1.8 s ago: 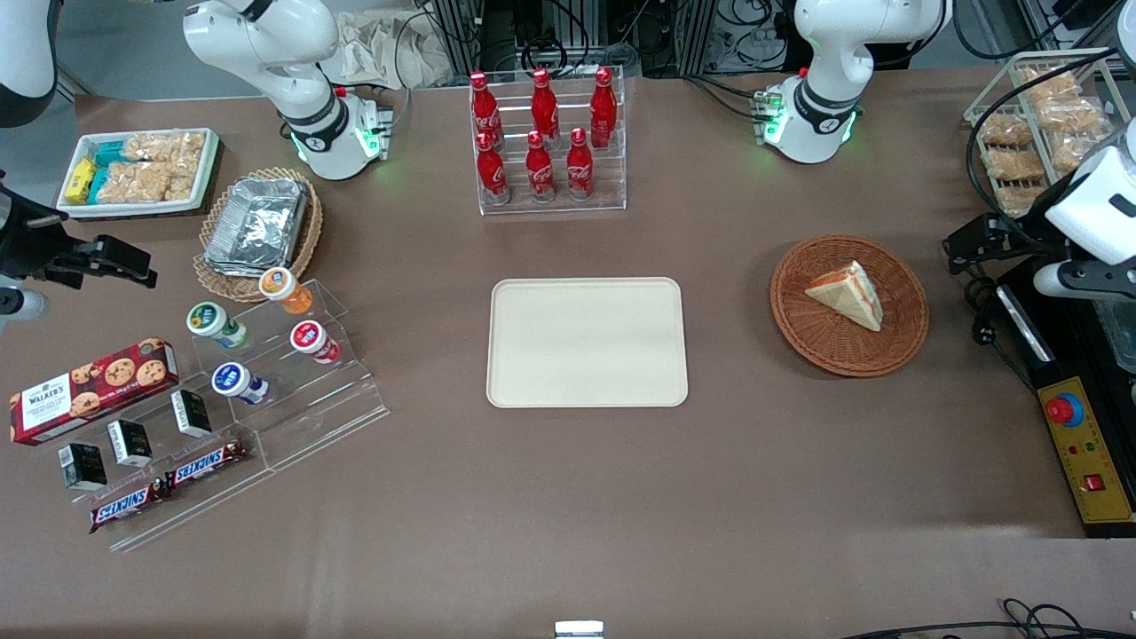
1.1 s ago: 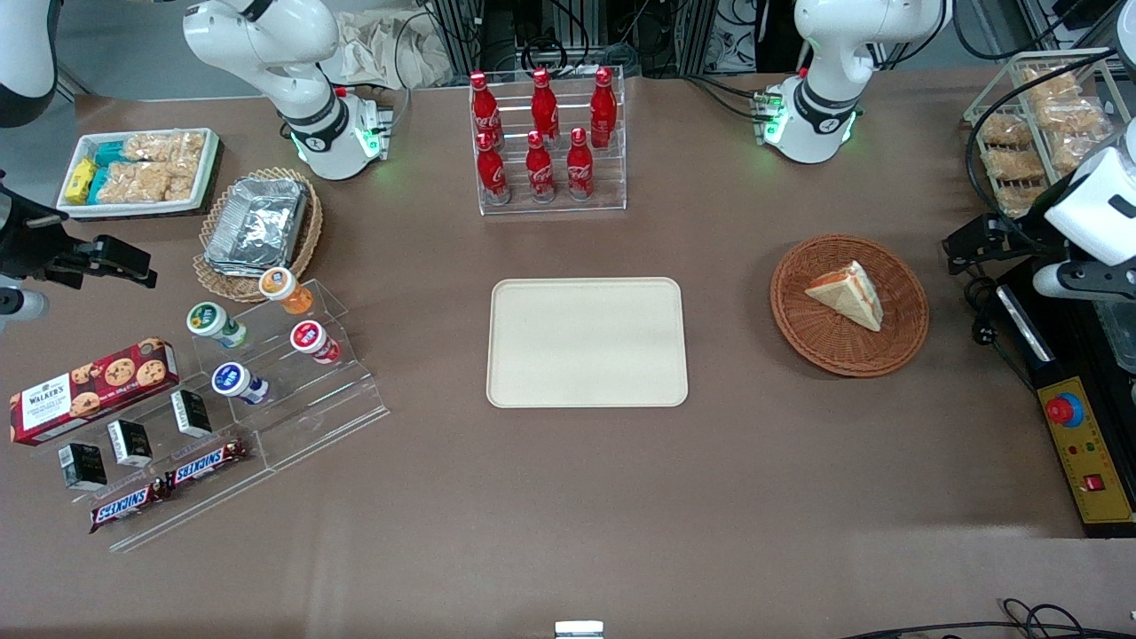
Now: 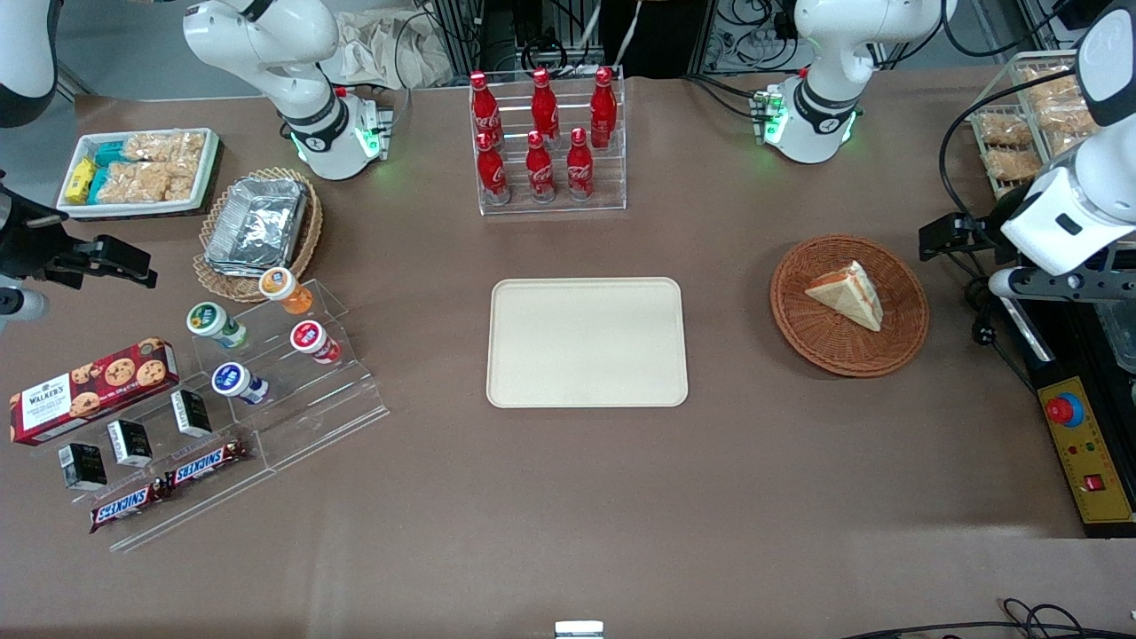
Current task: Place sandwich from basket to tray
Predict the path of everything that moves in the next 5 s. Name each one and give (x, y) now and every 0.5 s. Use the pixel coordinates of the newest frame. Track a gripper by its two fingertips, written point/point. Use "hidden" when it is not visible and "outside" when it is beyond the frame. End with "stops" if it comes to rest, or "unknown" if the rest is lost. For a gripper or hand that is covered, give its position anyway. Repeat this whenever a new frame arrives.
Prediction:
triangular sandwich: (848, 295) (848, 295) (848, 295) (848, 295) (848, 295) (848, 295) (851, 294) (865, 291) (879, 288) (886, 285) (850, 283)
gripper: (923, 255)/(991, 257) (893, 260)/(952, 251) (876, 269)/(921, 244) (871, 281)/(903, 250) (848, 294)/(873, 261) (838, 302)/(857, 267) (833, 304)/(849, 270) (833, 296)/(838, 283) (839, 296)/(843, 284) (885, 275)/(892, 263) (878, 267)/(888, 256)

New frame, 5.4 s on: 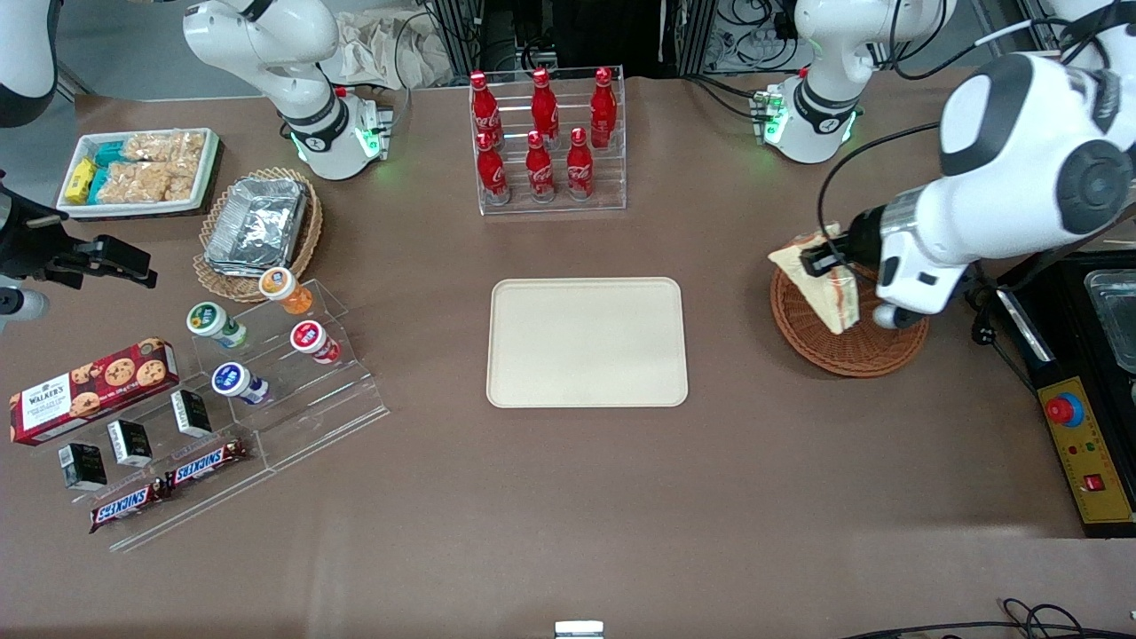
triangular sandwich: (820, 280) (728, 300) hidden hidden hidden hidden hidden hidden hidden (664, 332) (664, 332)
gripper: (804, 261)/(817, 253) (714, 279)/(728, 274) (668, 289)/(682, 287) (658, 301)/(672, 299) (658, 306)/(671, 305) (657, 310)/(671, 309) (644, 314)/(681, 311) (646, 314)/(696, 309) (692, 313)/(748, 304) (801, 313)/(863, 307) (921, 301)/(991, 298)

